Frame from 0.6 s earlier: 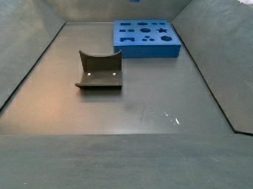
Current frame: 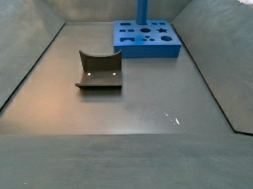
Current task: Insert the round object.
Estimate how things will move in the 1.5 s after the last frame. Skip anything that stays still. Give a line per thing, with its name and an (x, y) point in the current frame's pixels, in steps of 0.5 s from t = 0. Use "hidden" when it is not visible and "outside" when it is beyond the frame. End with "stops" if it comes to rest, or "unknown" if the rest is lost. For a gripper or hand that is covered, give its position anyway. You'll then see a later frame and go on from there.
blue round peg: (142, 11) (144, 15) (148, 15) (150, 15)

